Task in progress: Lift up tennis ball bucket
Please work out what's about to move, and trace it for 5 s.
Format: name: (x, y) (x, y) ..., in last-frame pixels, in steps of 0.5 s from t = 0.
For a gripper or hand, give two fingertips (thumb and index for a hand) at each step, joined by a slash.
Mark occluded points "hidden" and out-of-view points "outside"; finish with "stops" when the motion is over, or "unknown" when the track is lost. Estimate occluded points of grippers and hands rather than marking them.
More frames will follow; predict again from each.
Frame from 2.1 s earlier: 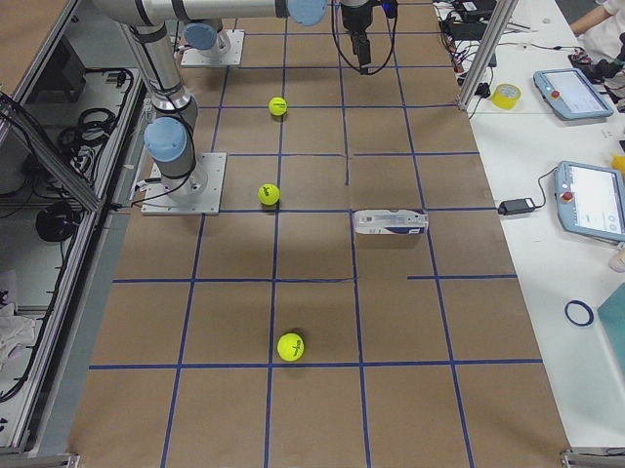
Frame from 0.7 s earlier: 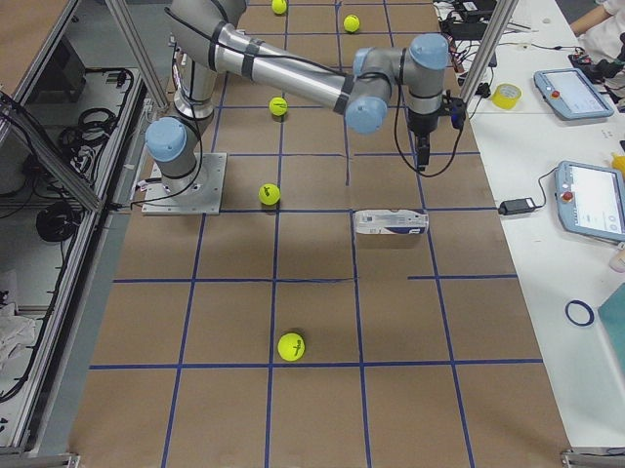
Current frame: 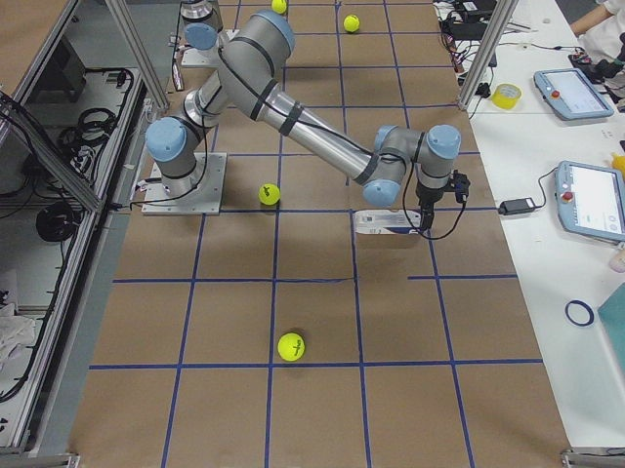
clear tennis ball can with white label: (391, 222) (392, 221) (393, 219) (393, 208) (385, 161) (377, 114) (362, 93) (353, 89) (348, 89) (345, 90) (343, 90)
human hand on the left: outside outside outside (582, 29)/(573, 33) (579, 24)/(572, 28) (576, 18)/(571, 23) outside outside outside outside outside
robot's right gripper: (421, 207)/(422, 230) (415, 212)/(416, 235) (413, 213)/(417, 234) (419, 201)/(425, 218) (413, 144)/(424, 159) (384, 94)/(401, 101) (355, 79)/(372, 78) (335, 70)/(351, 68) (333, 70)/(350, 68) (342, 62)/(364, 60) (354, 54)/(380, 58)

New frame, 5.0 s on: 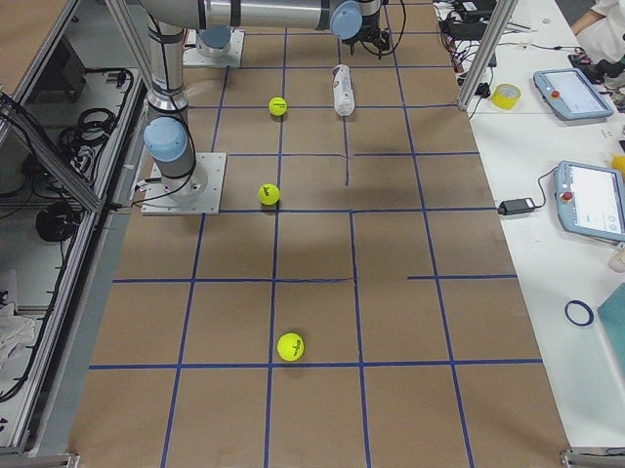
clear tennis ball can with white label: (343, 90) (343, 90) (343, 90) (343, 90) (343, 90) (343, 90) (347, 89) (352, 80) (356, 59) (361, 38) (367, 48)
robot's left gripper: outside outside/(353, 0) (351, 28)/(357, 29) (342, 57)/(349, 55) (337, 69)/(343, 68) (338, 73)/(344, 71) (340, 75)/(346, 75) (359, 52)/(361, 53) (367, 15)/(368, 16) (370, 11)/(370, 11) (378, 26)/(378, 27)
robot's right gripper: (354, 54)/(380, 58) (356, 64)/(379, 76) (350, 56)/(365, 72) (340, 47)/(347, 65) stops

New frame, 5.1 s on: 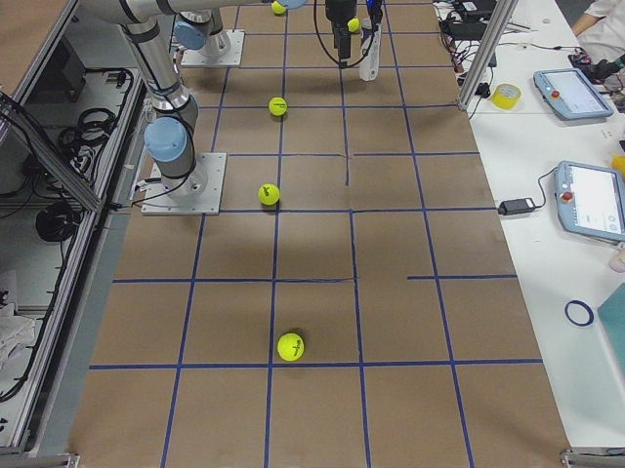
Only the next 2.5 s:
robot's left gripper: (376, 30)/(377, 31) (375, 38)/(375, 39) (373, 37)/(375, 42) outside/(373, 9) outside outside

